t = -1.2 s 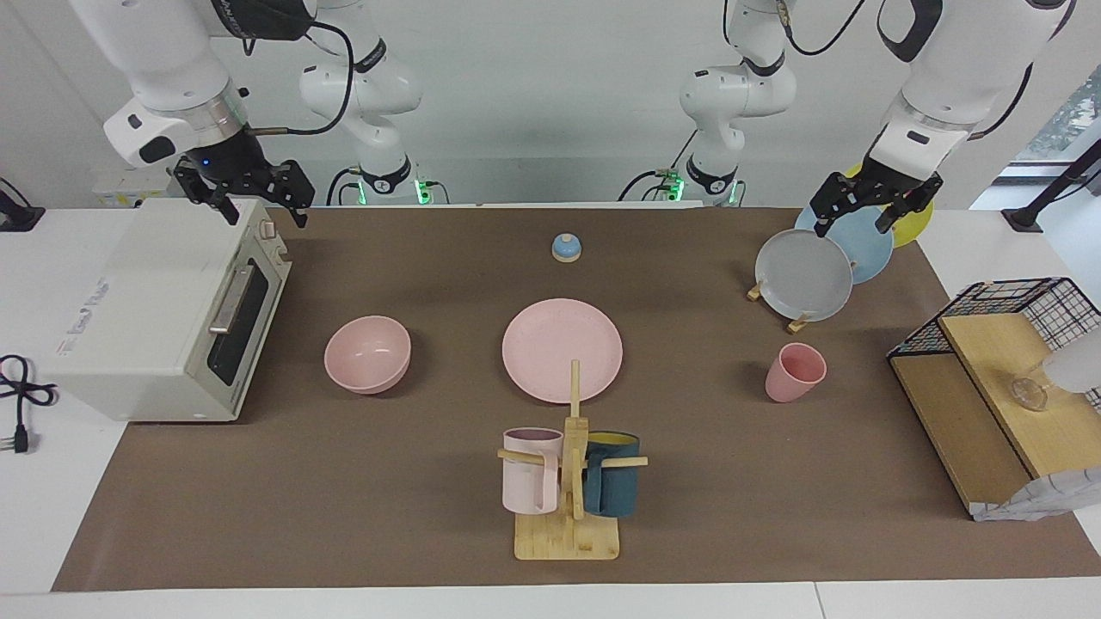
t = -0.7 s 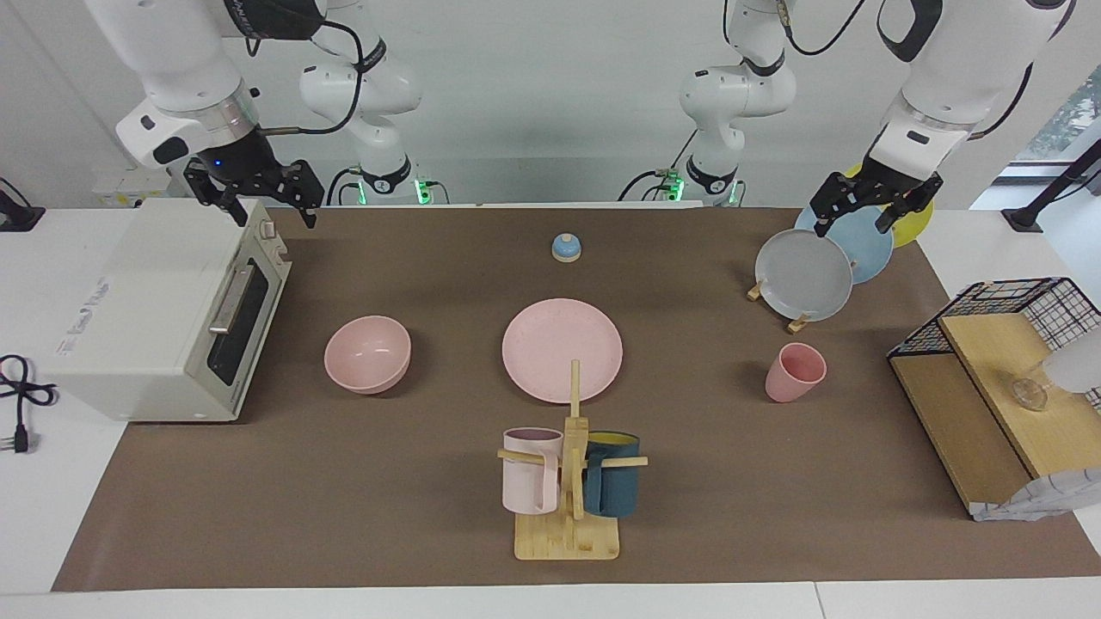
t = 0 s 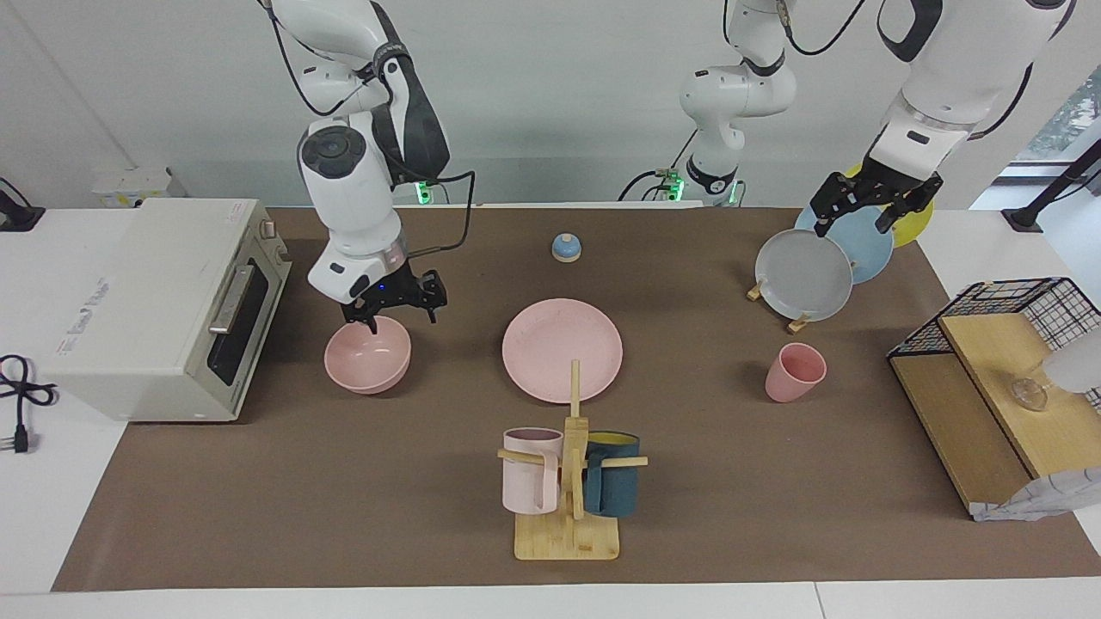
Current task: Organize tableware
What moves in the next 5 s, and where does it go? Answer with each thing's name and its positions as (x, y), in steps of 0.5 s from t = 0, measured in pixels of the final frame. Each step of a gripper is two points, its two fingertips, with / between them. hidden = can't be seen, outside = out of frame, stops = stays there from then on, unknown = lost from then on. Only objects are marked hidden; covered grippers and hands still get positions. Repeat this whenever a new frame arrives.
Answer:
pink bowl: (366, 354) (366, 354) (366, 354) (372, 351) (438, 318) (508, 315) (560, 327) stops
pink handleless cup: (795, 371) (795, 371) (795, 371) (795, 371) (795, 371) (795, 371) (795, 371) (795, 371) (794, 371) (771, 350) (721, 304)
robot's left gripper: (823, 233)/(880, 229) (823, 233)/(880, 229) (823, 233)/(880, 229) (827, 233)/(883, 228) (828, 236)/(885, 231) (786, 322)/(837, 317) (762, 364)/(811, 359) (753, 378)/(800, 373) (760, 378)/(781, 377) (778, 373)/(780, 373) (704, 307)/(706, 307)
robot's right gripper: (378, 331)/(431, 321) (396, 341)/(435, 333) (398, 347)/(421, 342) (412, 343)/(414, 343) (502, 306)/(504, 305) (609, 315)/(611, 315) (595, 336)/(597, 336) (600, 339)/(603, 339) (576, 333)/(611, 335) (424, 290)/(484, 290) (310, 247)/(372, 251)

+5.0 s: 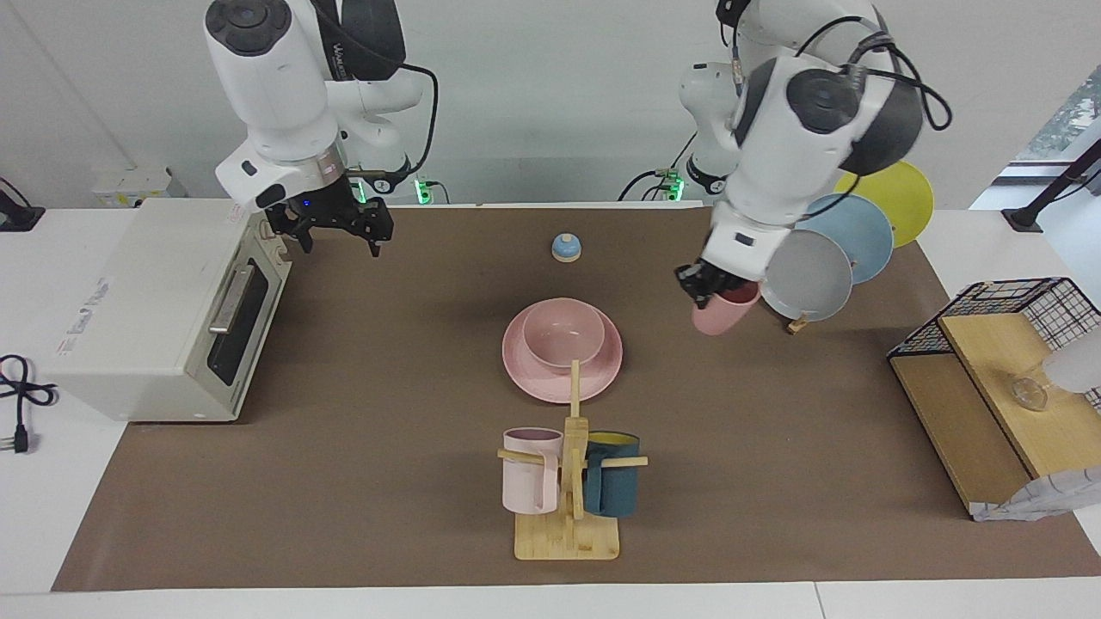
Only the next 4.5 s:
pink handleless cup: (724, 304) (645, 305) (572, 317) (565, 324) stops
robot's left gripper: (720, 311)/(723, 310) (564, 308)/(566, 308) (548, 327)/(550, 327) (543, 335)/(545, 334) (538, 339)/(573, 329) (679, 303)/(729, 286) (831, 251)/(885, 242) (811, 245)/(864, 238) (805, 237)/(860, 231) (816, 234)/(871, 228)
robot's right gripper: (314, 250)/(376, 253) (290, 241)/(349, 246) (289, 240)/(348, 245) (268, 236)/(327, 239) (260, 229)/(319, 233) (258, 230)/(317, 234) (236, 239)/(295, 242) stops

